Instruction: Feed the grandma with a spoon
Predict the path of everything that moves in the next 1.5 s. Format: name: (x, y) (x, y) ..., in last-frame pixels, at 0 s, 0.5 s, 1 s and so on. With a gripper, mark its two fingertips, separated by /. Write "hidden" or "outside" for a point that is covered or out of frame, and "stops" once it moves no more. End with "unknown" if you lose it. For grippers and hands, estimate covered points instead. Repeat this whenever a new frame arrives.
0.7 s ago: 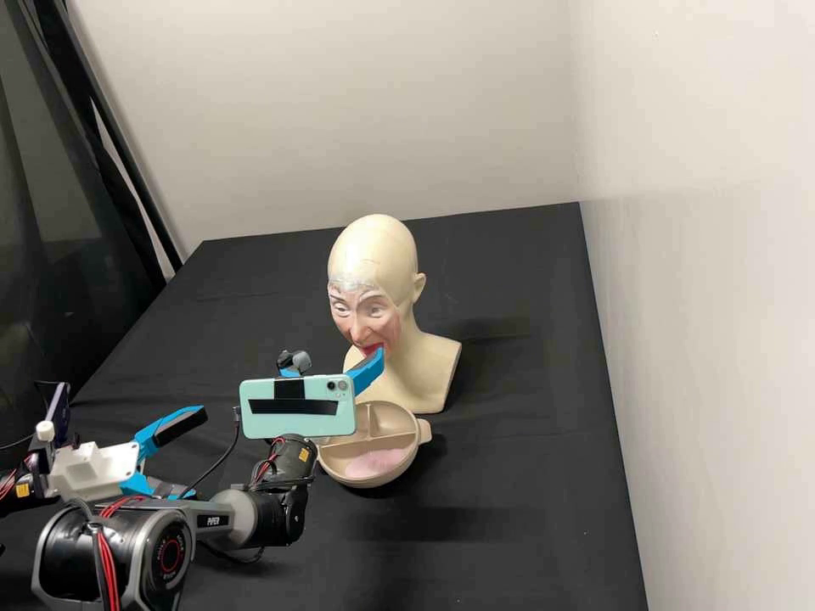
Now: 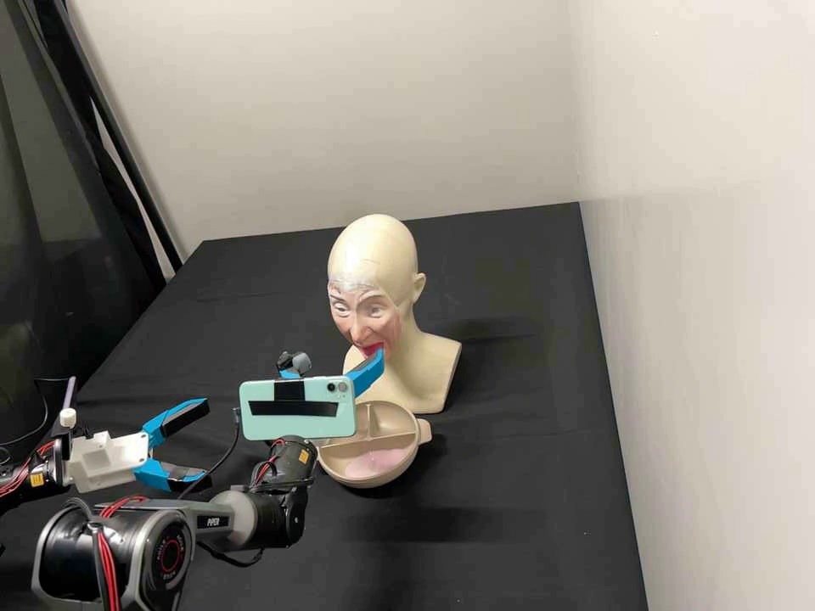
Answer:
right gripper: (285, 359)/(381, 354) (287, 380)/(385, 377) (293, 378)/(389, 377) (297, 378)/(383, 377)

